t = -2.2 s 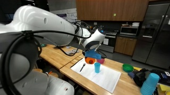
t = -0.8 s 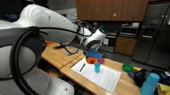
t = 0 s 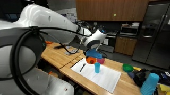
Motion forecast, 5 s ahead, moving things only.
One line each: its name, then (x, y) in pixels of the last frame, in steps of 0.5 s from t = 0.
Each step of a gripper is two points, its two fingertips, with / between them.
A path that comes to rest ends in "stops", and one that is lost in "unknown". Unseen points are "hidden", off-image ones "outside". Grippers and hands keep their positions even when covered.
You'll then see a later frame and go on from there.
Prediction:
orange bowl: (91, 60) (91, 59) (90, 57) (89, 55) (90, 56) (92, 57) (91, 57) (92, 58) stops
small dark item: (92, 62) (92, 61) (91, 59) (90, 57) (91, 57) (92, 59) (92, 58) (93, 59) stops
gripper: (87, 58)/(87, 58) (87, 58)/(87, 58) (87, 57)/(86, 57) (86, 53)/(85, 53) (87, 54)/(86, 54) (88, 55)/(88, 55) (88, 55)/(88, 55) (88, 57)/(88, 57) (89, 57)/(89, 57) stops

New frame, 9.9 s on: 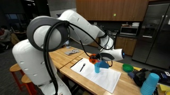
orange bowl: (94, 59) (94, 59) (94, 58) (94, 57) (93, 56) (93, 56) (93, 57) (93, 57) (93, 58) (93, 60) (91, 63)
blue plastic cup: (97, 68) (97, 68) (97, 68) (97, 68) (97, 68) (96, 69) (95, 69) stops

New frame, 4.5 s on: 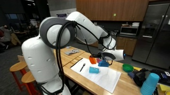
orange bowl: (93, 60) (91, 63) (89, 66) (87, 69) stops
gripper: (91, 57)/(90, 57) (92, 57)/(90, 57) (96, 57)/(90, 56) (95, 58)/(90, 57) (96, 61)/(90, 61) (95, 63)/(89, 62) (95, 63)/(89, 63) (99, 62)/(92, 63) (98, 61)/(92, 62) (98, 62)/(92, 62) (99, 63)/(92, 63)

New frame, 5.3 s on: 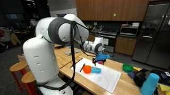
gripper: (102, 65)/(95, 65) (101, 63)/(94, 64) (98, 63)/(91, 65) (99, 65)/(92, 67) (97, 65)/(90, 66) (98, 65)/(91, 67) (97, 64)/(90, 67) (97, 64)/(90, 67) (97, 65)/(91, 68) (97, 66)/(91, 68) (98, 66)/(92, 68)

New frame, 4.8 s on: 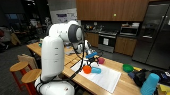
gripper: (98, 66)/(91, 68) (99, 66)/(92, 68) (99, 66)/(92, 69) (99, 66)/(93, 69) (99, 66)/(93, 69) (99, 67)/(95, 69) (98, 66)/(96, 67) (97, 63)/(96, 64) (95, 62)/(94, 62) (95, 62)/(94, 62) (98, 63)/(97, 63)

